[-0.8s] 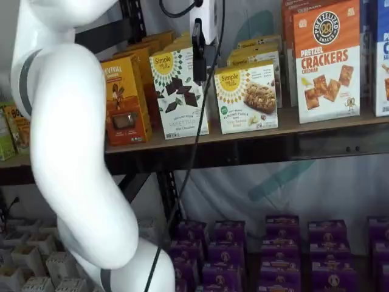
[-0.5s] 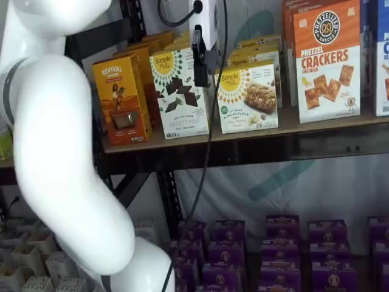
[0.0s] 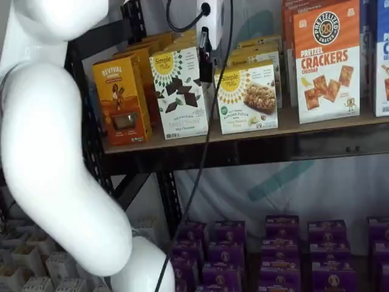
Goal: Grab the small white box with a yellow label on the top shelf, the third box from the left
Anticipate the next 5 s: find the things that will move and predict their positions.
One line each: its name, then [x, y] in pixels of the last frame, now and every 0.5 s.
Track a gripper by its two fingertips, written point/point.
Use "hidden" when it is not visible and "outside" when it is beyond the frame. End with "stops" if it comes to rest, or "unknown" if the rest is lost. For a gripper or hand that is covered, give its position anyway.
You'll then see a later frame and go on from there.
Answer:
gripper: [206, 80]/[214, 58] [219, 76]/[226, 55] [227, 82]/[233, 61] [229, 87]/[235, 71] [229, 90]/[235, 75] [232, 90]/[237, 75] [233, 89]/[237, 77] [233, 88]/[236, 79] [233, 89]/[235, 82] [230, 91]/[232, 84] [227, 90]/[230, 84]

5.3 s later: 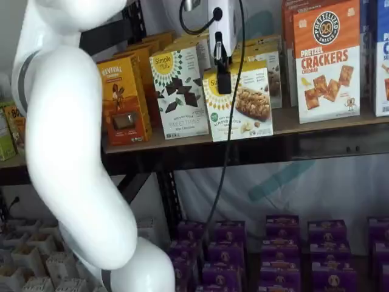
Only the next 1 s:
white and yellow almond flour bar box: [238, 102] [231, 112] [224, 122]
gripper: [225, 90]/[227, 84] [217, 97]/[220, 91] [210, 107]/[213, 102]

